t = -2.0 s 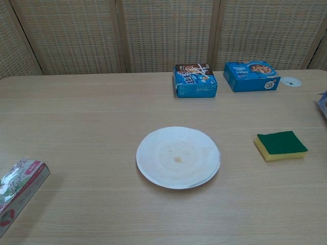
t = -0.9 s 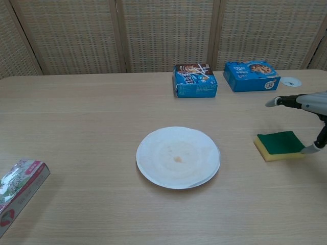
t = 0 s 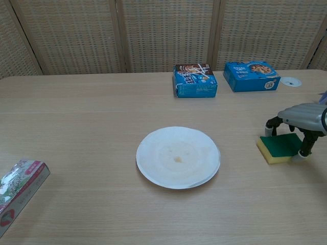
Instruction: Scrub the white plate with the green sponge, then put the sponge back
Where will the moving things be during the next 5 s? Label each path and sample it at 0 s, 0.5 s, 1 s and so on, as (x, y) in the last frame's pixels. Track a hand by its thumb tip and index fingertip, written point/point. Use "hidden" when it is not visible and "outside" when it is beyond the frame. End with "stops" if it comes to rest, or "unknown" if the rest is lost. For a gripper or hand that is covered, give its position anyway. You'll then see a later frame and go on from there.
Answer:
green and yellow sponge: (284, 149) (272, 132) (213, 119) (180, 131) (170, 140) (175, 146) (178, 148) (177, 139) (184, 146) (186, 146) (179, 134)
white plate: (178, 158) (178, 158) (178, 158) (178, 158) (178, 158) (178, 159) (182, 164) (180, 163) (181, 164) (182, 164) (180, 161)
five-fingered robot hand: (293, 160)/(269, 136) (278, 144)/(259, 120) (224, 128)/(197, 113) (191, 132)/(162, 124) (182, 142)/(150, 135) (188, 149)/(157, 139) (189, 152)/(159, 144) (189, 143)/(157, 133) (196, 151)/(165, 142) (197, 151)/(167, 141) (192, 139)/(161, 128)

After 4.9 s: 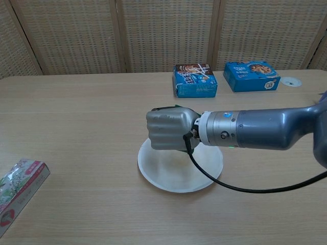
green and yellow sponge: (180, 131) (178, 145) (180, 148) (171, 131) (160, 127) (151, 128) (156, 143) (157, 150) (162, 154) (158, 146) (164, 141)
five-fingered robot hand: (192, 136)/(161, 126) (190, 150)/(159, 139) (192, 153)/(162, 143) (181, 134)/(155, 120) (160, 138)/(147, 108) (143, 139)/(144, 104) (149, 154)/(149, 122) (151, 161)/(151, 130) (156, 164)/(157, 136) (152, 157)/(151, 128) (157, 152)/(157, 123)

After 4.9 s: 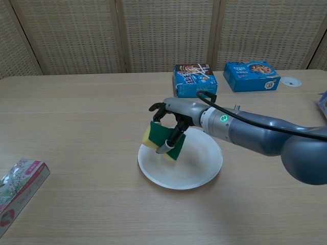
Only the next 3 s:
green and yellow sponge: (164, 141) (163, 141) (164, 128) (233, 114) (256, 126) (258, 131) (258, 133)
five-fingered robot hand: (157, 152)/(157, 123) (156, 152)/(157, 124) (156, 140)/(157, 111) (229, 127)/(222, 102) (263, 135)/(241, 100) outside outside

